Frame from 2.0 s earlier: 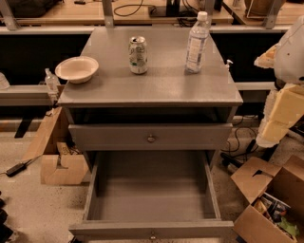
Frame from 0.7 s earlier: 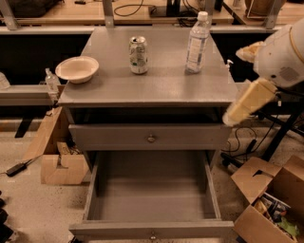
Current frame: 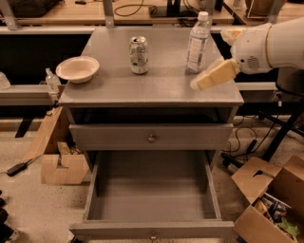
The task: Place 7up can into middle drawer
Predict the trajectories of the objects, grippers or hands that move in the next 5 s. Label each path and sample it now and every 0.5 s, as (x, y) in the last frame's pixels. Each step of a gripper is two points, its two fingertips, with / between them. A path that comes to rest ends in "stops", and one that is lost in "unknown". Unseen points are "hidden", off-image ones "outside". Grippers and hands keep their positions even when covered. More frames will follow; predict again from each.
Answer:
robot gripper: (192, 85)/(221, 33) (183, 75)/(219, 28) (170, 71)/(207, 28) (155, 70)/(189, 29) (144, 67)/(177, 30) (135, 63)/(168, 31) (132, 60)/(166, 32) (126, 57)/(156, 36) (124, 54)/(147, 39) (125, 52)/(141, 41) (123, 54)/(141, 42)

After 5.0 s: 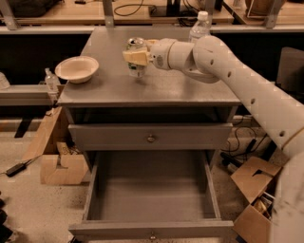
7up can: (137, 57) (139, 76) (156, 102) (173, 122) (177, 124) (167, 143) (161, 169) (154, 179) (143, 184) (134, 190) (131, 192)
robot gripper: (123, 54)/(141, 42) (124, 74)/(144, 56) (141, 102)/(160, 81) (159, 124)/(177, 102) (162, 125)/(181, 104) (154, 146)/(170, 125) (151, 174)/(162, 153) (145, 184)/(153, 164) (134, 188)/(142, 169) (126, 194)/(134, 176) (123, 196)/(130, 178)

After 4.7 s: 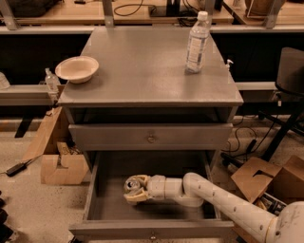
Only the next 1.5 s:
robot gripper: (124, 196)/(132, 177) (122, 197)/(129, 178) (121, 196)/(128, 178) (120, 202)/(130, 172)

